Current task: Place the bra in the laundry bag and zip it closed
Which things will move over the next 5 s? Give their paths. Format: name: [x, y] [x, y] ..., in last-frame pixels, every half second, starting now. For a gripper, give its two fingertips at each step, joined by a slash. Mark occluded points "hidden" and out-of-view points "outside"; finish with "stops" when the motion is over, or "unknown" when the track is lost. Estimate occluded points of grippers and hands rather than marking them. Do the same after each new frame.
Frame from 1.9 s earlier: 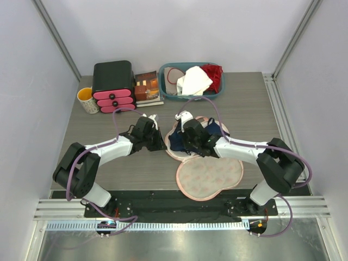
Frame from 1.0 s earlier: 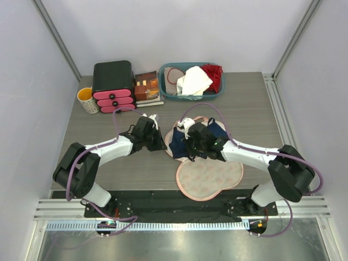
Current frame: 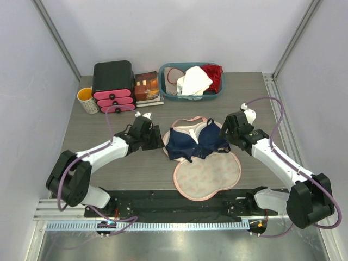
navy blue bra: [197, 141] [197, 141] [197, 141] [197, 141] [197, 140] [196, 140] [195, 137] [193, 133] [192, 131] stops
pink floral laundry bag: [202, 159] [202, 159] [202, 159] [202, 159] [202, 157] [200, 150] [197, 141] [193, 133] [191, 131] stops
robot's left gripper: [155, 146]/[164, 145] [162, 156]/[171, 159] [210, 183]/[216, 191] [218, 188]/[223, 195] [219, 187]/[219, 187] [212, 166]/[212, 167] [199, 127]/[199, 127] [191, 117]/[192, 117] [176, 101]/[185, 105] [160, 138]/[169, 137] [170, 150]/[177, 147]
robot's right gripper: [221, 135]/[236, 141] [223, 135]/[238, 141] [232, 129]/[248, 138] [240, 129]/[256, 138] [240, 129]/[257, 138] [251, 127]/[268, 138] [238, 132]/[254, 140] [219, 140]/[233, 145] [206, 144]/[221, 147] [200, 146]/[214, 148] [198, 148]/[211, 150]

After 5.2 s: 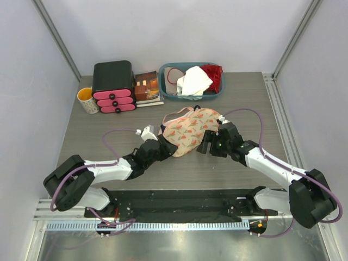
navy blue bra: [191, 130] [191, 130] [191, 130] [194, 128] [195, 126] [195, 126] [195, 126] [197, 126] [199, 127] [202, 129] [203, 130]
pink floral laundry bag: [190, 131] [190, 131] [190, 131] [194, 129] [195, 127] [195, 127] [196, 127] [197, 127] [199, 128] [202, 131] [202, 131]
robot's left gripper: [171, 149]/[177, 146] [167, 149]/[175, 145] [169, 154]/[175, 150] [173, 147]/[175, 145] [172, 144]/[175, 142] [163, 144]/[171, 140] [166, 143]/[173, 139] [173, 137]/[174, 137] [177, 137]/[178, 137] [181, 141]/[181, 141] [182, 143]/[182, 142]
robot's right gripper: [198, 150]/[211, 152] [197, 151]/[210, 154] [196, 151]/[209, 153] [191, 150]/[204, 154] [190, 147]/[201, 153] [191, 147]/[202, 152] [191, 147]/[203, 152] [191, 149]/[203, 155] [194, 148]/[204, 155] [195, 142]/[201, 149] [196, 143]/[200, 147]

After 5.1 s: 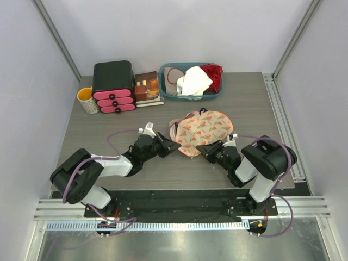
navy blue bra: [203, 130] [201, 130] [201, 130] [203, 130] [203, 131] [203, 131] [205, 132] [203, 132] [193, 133] [186, 134] [187, 133]
pink floral laundry bag: [202, 132] [202, 130] [203, 130] [204, 131] [204, 131] [204, 132] [205, 132] [204, 133] [195, 134] [188, 134] [189, 133]
robot's left gripper: [180, 145]/[180, 145] [163, 143]/[171, 140] [181, 155]/[190, 157] [191, 151]/[196, 153] [190, 156]/[195, 158] [191, 152]/[200, 155] [191, 147]/[194, 147] [183, 148]/[184, 148] [181, 157]/[182, 157] [193, 167]/[193, 168] [203, 163]/[204, 163]
robot's right gripper: [197, 146]/[198, 148] [197, 140]/[197, 141] [200, 143]/[200, 144] [201, 144]/[202, 145] [201, 144]/[202, 146] [199, 141]/[200, 143] [199, 141]/[200, 142] [200, 143]/[201, 144] [204, 147]/[205, 148] [202, 140]/[212, 145] [202, 149]/[211, 157]

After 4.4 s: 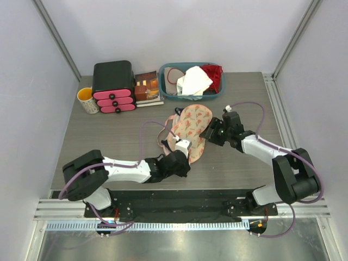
robot's left gripper: [189, 167]/[190, 167] [203, 163]/[203, 163] [205, 163]/[205, 163] [190, 160]/[190, 160] [174, 157]/[174, 157] [160, 150]/[166, 149] [166, 149]/[171, 148] [168, 148]/[171, 147] [171, 149]/[173, 148] stops
robot's right gripper: [200, 136]/[209, 140] [204, 152]/[214, 160] [202, 149]/[205, 154] [201, 150]/[202, 151] [201, 146]/[203, 148] [200, 145]/[207, 150] [190, 140]/[202, 139] [175, 147]/[182, 143] [176, 148]/[181, 145] [177, 149]/[178, 148] [174, 142]/[174, 142]

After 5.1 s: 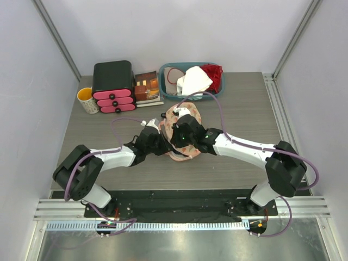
robot's left gripper: [173, 148]/[173, 148] [172, 146]/[174, 145] [158, 148]/[164, 146] [163, 152]/[164, 152] [163, 149]/[167, 148] [159, 150]/[160, 150] [162, 151]/[163, 150] [161, 147]/[163, 146] [153, 151]/[158, 150] [180, 169]/[191, 172] [186, 169]/[195, 170]
robot's right gripper: [172, 142]/[172, 141] [172, 145]/[172, 145] [172, 146]/[172, 146] [170, 149]/[171, 149] [168, 151]/[169, 151] [168, 152]/[169, 152] [167, 153]/[168, 153] [165, 156]/[171, 154] [172, 145]/[185, 144] [204, 152]/[217, 157] [204, 154]/[217, 159]

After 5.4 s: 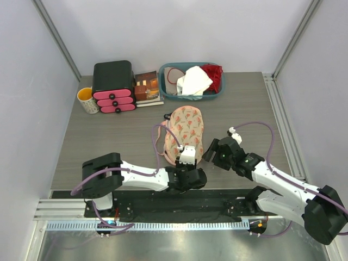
pink floral laundry bag: [183, 136] [184, 134] [184, 133] [184, 133] [184, 131] stops
robot's left gripper: [185, 167]/[192, 168] [188, 164]/[188, 164] [195, 166]/[195, 166] [189, 164]/[197, 166] [187, 160]/[192, 161] [190, 157]/[190, 157] [191, 160]/[191, 160] [182, 156]/[192, 157] [178, 162]/[186, 162] [174, 160]/[185, 161] [181, 153]/[187, 154]
robot's right gripper: [203, 157]/[215, 162] [200, 159]/[212, 166] [196, 154]/[205, 163] [197, 155]/[205, 164] [197, 155]/[205, 164] [197, 155]/[205, 164] [195, 154]/[203, 163] [196, 151]/[204, 158] [195, 151]/[197, 153] [190, 152]/[192, 154] [189, 152]/[190, 154]

